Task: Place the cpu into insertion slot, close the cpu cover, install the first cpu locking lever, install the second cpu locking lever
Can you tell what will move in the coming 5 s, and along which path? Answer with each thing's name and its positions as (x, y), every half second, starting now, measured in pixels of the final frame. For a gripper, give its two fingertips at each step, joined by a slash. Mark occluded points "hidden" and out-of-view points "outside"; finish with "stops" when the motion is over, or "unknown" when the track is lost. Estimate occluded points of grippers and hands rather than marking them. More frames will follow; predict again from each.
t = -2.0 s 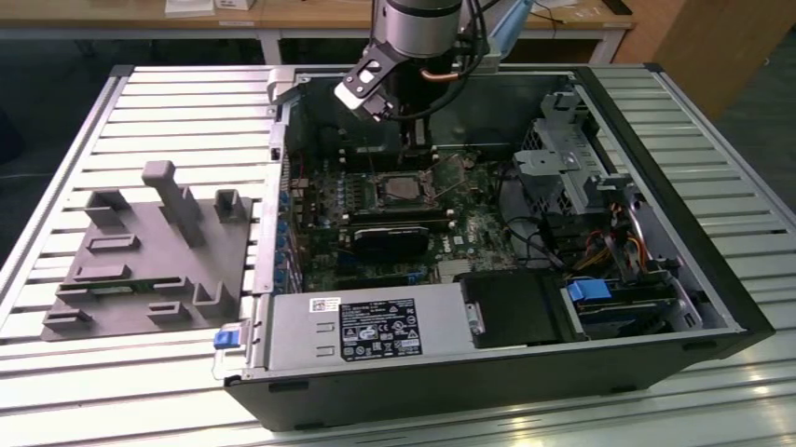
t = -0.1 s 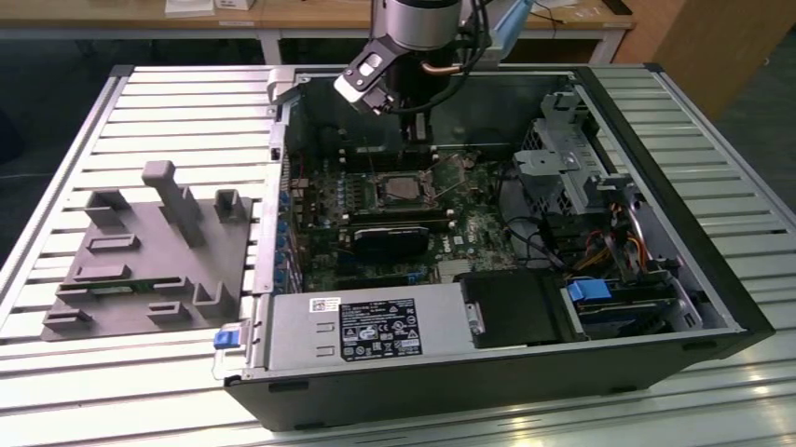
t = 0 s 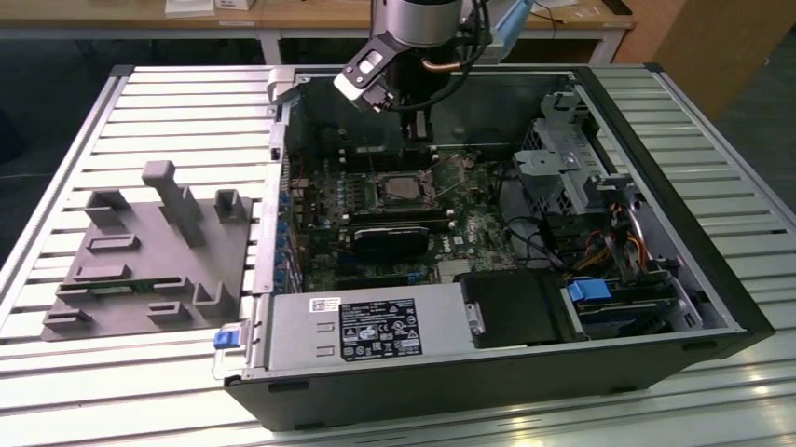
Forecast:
gripper: (412, 159)/(412, 159) (412, 158)/(412, 157) (416, 157)/(416, 157) (428, 157)/(428, 157) (441, 157)/(441, 156) (456, 156)/(456, 156) (471, 156)/(471, 155) (480, 155)/(480, 155) (481, 155)/(481, 155) (480, 159)/(480, 159) (479, 163)/(479, 163)

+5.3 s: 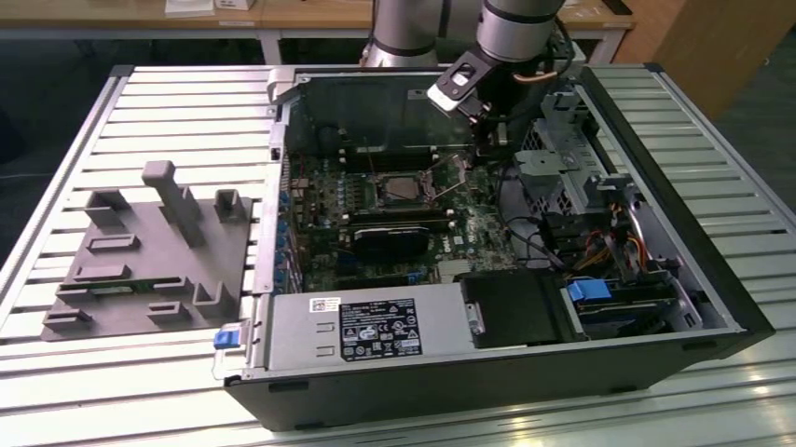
metal CPU socket cover: (445, 176) (445, 176) (445, 176) (445, 176) (445, 175) (444, 174) (443, 174) (441, 173) (439, 171) (433, 170) (425, 172)
gripper: (479, 164)/(479, 164) (479, 168)/(479, 168) (478, 172)/(478, 172) (478, 172)/(478, 172) (473, 172)/(473, 172) (465, 172)/(464, 172) (463, 172)/(463, 172) (461, 172)/(461, 172) (455, 173)/(455, 173) (447, 173)/(447, 173) (440, 173)/(440, 173)

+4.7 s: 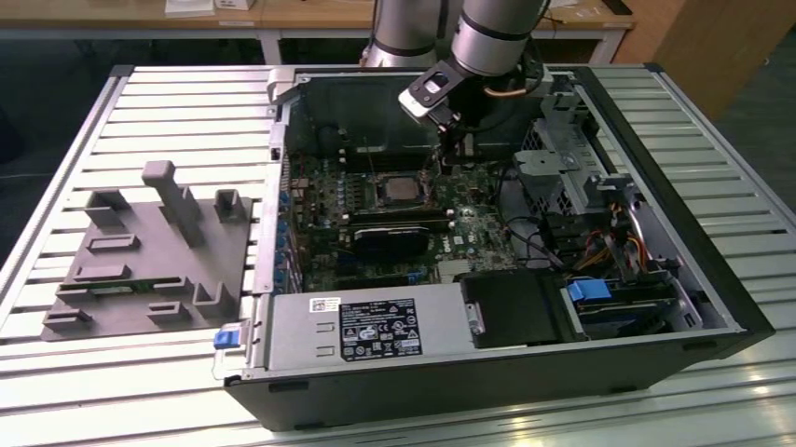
metal CPU socket cover: (430, 170) (421, 172) (414, 175) (411, 179) (408, 183) (405, 186) stops
gripper: (445, 173)/(445, 173) (437, 173)/(437, 173) (432, 173)/(432, 173) (430, 174)/(430, 174) (429, 175)/(429, 175) (427, 175)/(427, 175) (422, 176)/(422, 176) (414, 177)/(414, 177) (408, 177)/(408, 177) stops

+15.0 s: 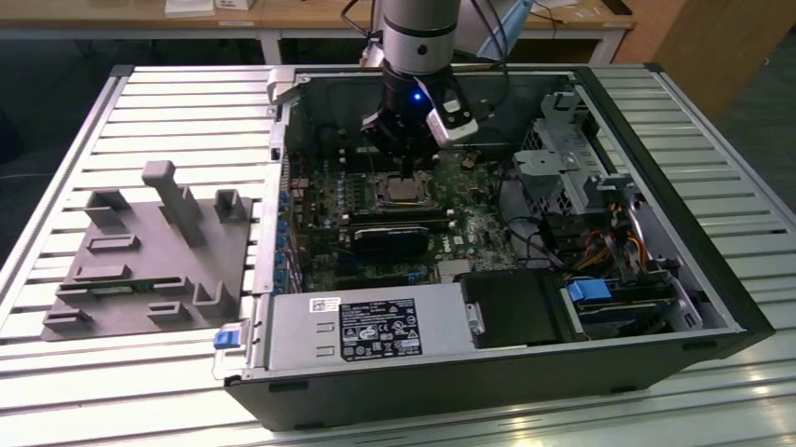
gripper: (408, 174)/(408, 174) (406, 174)/(405, 174) (402, 175)/(401, 175) (399, 179)/(399, 179) (396, 183)/(396, 183) (392, 185)/(392, 185) (389, 187)/(388, 187) stops

